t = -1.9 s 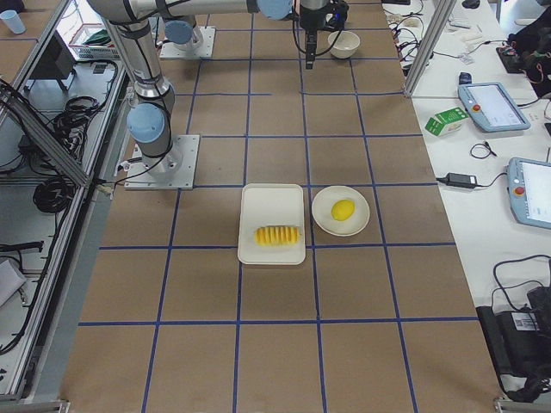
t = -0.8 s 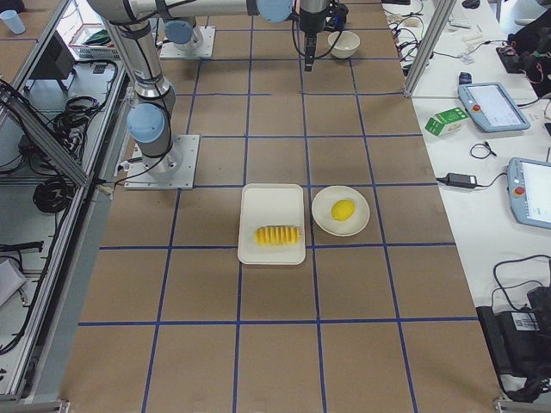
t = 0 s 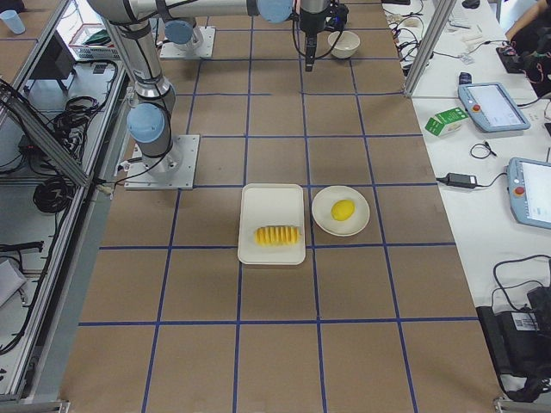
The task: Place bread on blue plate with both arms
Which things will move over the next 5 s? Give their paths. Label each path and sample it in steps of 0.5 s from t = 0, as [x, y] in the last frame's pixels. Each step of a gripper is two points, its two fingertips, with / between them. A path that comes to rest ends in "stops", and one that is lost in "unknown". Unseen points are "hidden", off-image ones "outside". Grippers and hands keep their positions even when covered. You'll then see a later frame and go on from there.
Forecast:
robot's right gripper: [309, 53]/[309, 70] [310, 53]/[309, 70] [310, 53]/[309, 71] [310, 54]/[309, 71] [309, 55]/[308, 72] [309, 56]/[309, 74] [310, 84]/[309, 104] [299, 131]/[299, 153] [286, 195]/[288, 219] [280, 221]/[283, 245] [278, 223]/[280, 247]

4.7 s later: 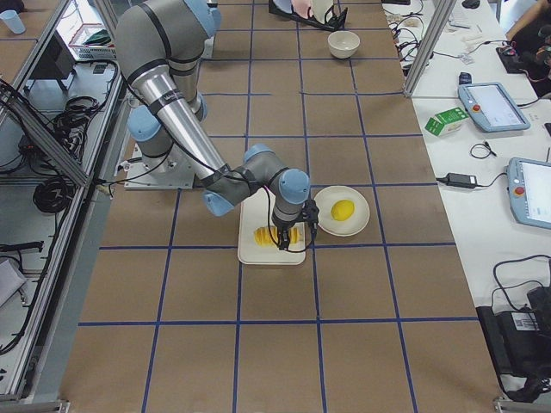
ridged yellow bread: [277, 236] [277, 237] [276, 237] [276, 237] [280, 232] [283, 227] [288, 212] [295, 186] [300, 164] [300, 152] [298, 140]
blue plate: [283, 3] [283, 1] [283, 0] hidden hidden hidden [309, 12] [313, 38] [314, 61] [308, 77] [305, 89]
robot's left gripper: outside outside outside outside outside outside outside [319, 25]/[319, 25] [313, 54]/[313, 54] [307, 70]/[308, 71] [309, 78]/[309, 78]
robot's right gripper: [278, 222]/[281, 246] [278, 225]/[280, 249] [278, 229]/[280, 249] [278, 235]/[278, 246] [280, 237]/[281, 241] [285, 232]/[286, 235] [286, 214]/[286, 217] [298, 179]/[298, 182] [301, 168]/[301, 171] [300, 161]/[300, 163] [300, 141]/[300, 144]

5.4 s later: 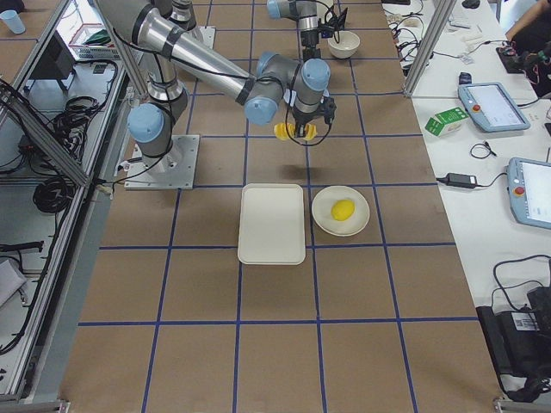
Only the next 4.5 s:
ridged yellow bread: [295, 132] [296, 109] [297, 89] [300, 93] [303, 97] stops
robot's left gripper: [312, 75]/[316, 76] [317, 56]/[325, 59] [313, 22]/[321, 31] outside outside outside outside stops
robot's right gripper: [297, 132]/[297, 135] [297, 107]/[297, 110] [299, 89]/[299, 91] [305, 90]/[305, 92] [306, 90]/[305, 98] [314, 80]/[312, 97] [319, 72]/[319, 90] [303, 59]/[304, 76] stops

